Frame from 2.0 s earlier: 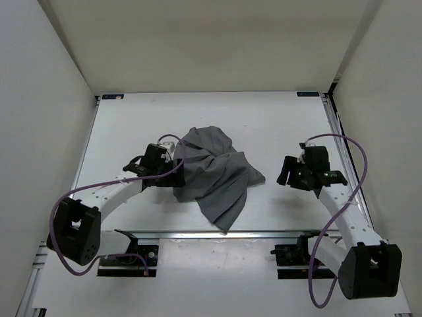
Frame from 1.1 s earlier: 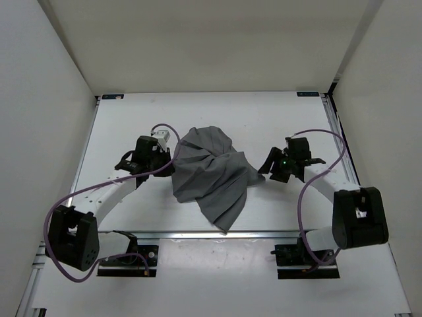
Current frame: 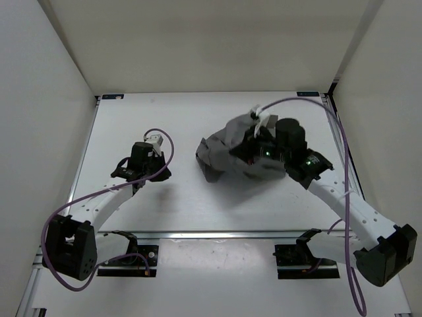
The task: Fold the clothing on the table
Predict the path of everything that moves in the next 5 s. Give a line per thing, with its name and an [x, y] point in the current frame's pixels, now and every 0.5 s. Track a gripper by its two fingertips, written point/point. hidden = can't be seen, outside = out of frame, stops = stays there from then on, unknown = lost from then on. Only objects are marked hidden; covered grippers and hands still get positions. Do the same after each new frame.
grey pleated skirt: [241, 151] [243, 167] [243, 167] [243, 167] [243, 167] [244, 167] [220, 167] [209, 169] stops
robot's left gripper: [170, 173]/[170, 173] [183, 172]/[185, 172] [209, 156]/[217, 158] [208, 153]/[218, 156] [199, 151]/[211, 154] [220, 142]/[220, 142] [173, 151]/[173, 151] [163, 173]/[163, 173] [166, 176]/[166, 176] stops
robot's right gripper: [229, 151]/[230, 151] [260, 172]/[270, 172] [252, 177]/[261, 178] [251, 183]/[259, 184] [249, 184]/[257, 185] [246, 185]/[254, 186] [241, 188]/[249, 189] [229, 181]/[238, 181] [215, 171]/[225, 170] [218, 178]/[227, 176] [227, 182]/[227, 182]

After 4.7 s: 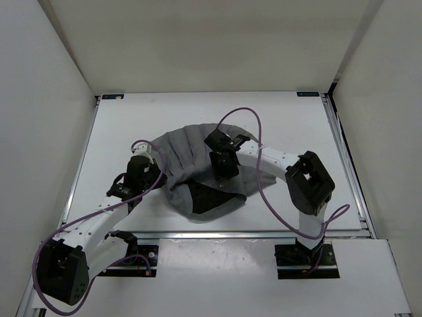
grey pleated skirt: [209, 169] [214, 169] [217, 168] [197, 162] [226, 175] [226, 175] [226, 175] [224, 175] [219, 175] [214, 174] [234, 178]
robot's left gripper: [166, 176]/[166, 176] [165, 175]/[168, 174] [166, 174]/[169, 174] [163, 176]/[165, 175] [168, 178]/[170, 177] [190, 180]/[192, 180] [194, 181]/[196, 181] [195, 181]/[196, 181] [188, 179]/[189, 179] [175, 158]/[176, 157] [199, 178]/[200, 178]
robot's right gripper: [219, 179]/[228, 177] [232, 180]/[232, 180] [246, 168]/[246, 168] [226, 126]/[226, 126] [277, 193]/[280, 194] [272, 174]/[281, 175] [271, 196]/[282, 197] [273, 196]/[282, 197] [264, 181]/[264, 181] [223, 163]/[223, 163] [278, 194]/[282, 195]

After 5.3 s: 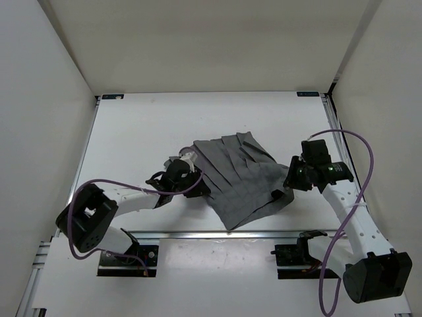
grey pleated skirt: [236, 178] [236, 175] [228, 167] [231, 168] [232, 168] [232, 168] [225, 162] [220, 165] [220, 166] [221, 166] [218, 164]
robot's left gripper: [206, 191]/[210, 190] [206, 183]/[207, 183] [193, 158]/[194, 157] [192, 185]/[197, 185] [198, 199]/[203, 198] [214, 211]/[214, 211] [183, 181]/[183, 181] [180, 199]/[180, 199] [175, 192]/[181, 189] [176, 192]/[182, 189] [190, 192]/[190, 192]
robot's right gripper: [285, 184]/[289, 185] [284, 192]/[288, 193] [274, 195]/[274, 195] [286, 197]/[286, 197] [283, 200]/[283, 200] [283, 200]/[283, 200] [269, 198]/[269, 198] [268, 204]/[268, 204] [268, 197]/[279, 203] [266, 203]/[273, 208] [268, 203]/[268, 203]

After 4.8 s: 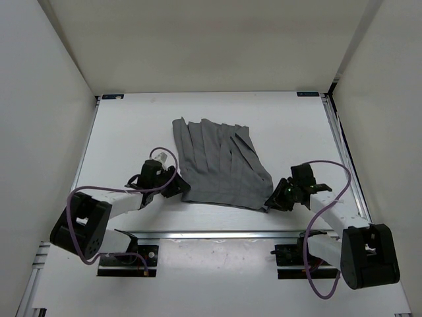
grey pleated skirt: [221, 166] [213, 161] [220, 140] [214, 139] [215, 136] [219, 131] [223, 125] [223, 138] [219, 168] [216, 184] [215, 185]
robot's left gripper: [183, 190]/[190, 187] [189, 190]/[189, 190] [183, 131]/[183, 131] [175, 97]/[175, 97] [184, 102]/[184, 102] [172, 136]/[172, 136] [179, 125]/[179, 125] [180, 103]/[180, 103] [184, 201]/[184, 201] [179, 189]/[179, 189] [172, 197]/[172, 197]
robot's right gripper: [266, 203]/[269, 205] [269, 185]/[269, 186] [277, 136]/[277, 136] [279, 126]/[279, 126] [281, 116]/[281, 116] [284, 144]/[284, 144] [280, 132]/[281, 132] [283, 106]/[284, 106] [264, 214]/[264, 214] [262, 203]/[263, 203] [263, 219]/[263, 219]

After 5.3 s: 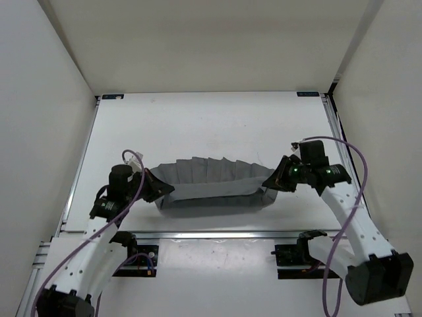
grey pleated skirt: [214, 185] [216, 179] [218, 172] [220, 167] [220, 167] [220, 167] [219, 167] [217, 166] [218, 176] [222, 186] [224, 190]
robot's left gripper: [172, 187]/[172, 187] [171, 171]/[171, 171] [168, 141]/[175, 134] [185, 145]/[185, 145] [181, 166]/[181, 166] [171, 147]/[171, 147] [168, 158]/[168, 158] [171, 164]/[171, 164] [171, 165]/[171, 165] [172, 165]/[172, 165] [174, 161]/[174, 161]
robot's right gripper: [264, 184]/[264, 185] [256, 169]/[257, 169] [262, 146]/[270, 149] [254, 148]/[265, 148] [246, 161]/[256, 162] [254, 175]/[266, 177] [255, 179]/[266, 180] [256, 177]/[256, 177] [261, 199]/[261, 199] [258, 216]/[258, 216] [261, 208]/[264, 208]

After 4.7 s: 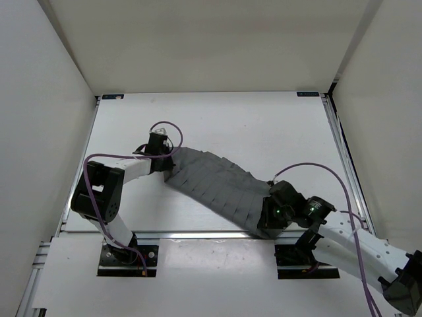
grey pleated skirt: [224, 190] [224, 190] [219, 181] [216, 176] [216, 176] [217, 176] [217, 176] [214, 176] [211, 176] [208, 176] [204, 176]
robot's left gripper: [171, 165]/[171, 165] [174, 162]/[174, 162] [172, 160]/[172, 160] [170, 166]/[170, 166] [167, 169]/[167, 169] [166, 173]/[166, 173] [171, 176]/[171, 176] [193, 187]/[193, 187] [198, 186]/[198, 186] [190, 186]/[190, 186] [187, 186]/[187, 186]
robot's right gripper: [258, 226]/[261, 226] [264, 215]/[265, 215] [264, 201]/[265, 201] [257, 153]/[268, 154] [267, 185]/[282, 190] [254, 177]/[267, 187] [256, 183]/[256, 183] [271, 171]/[271, 171] [229, 161]/[229, 161] [200, 177]/[200, 177] [188, 167]/[192, 167]

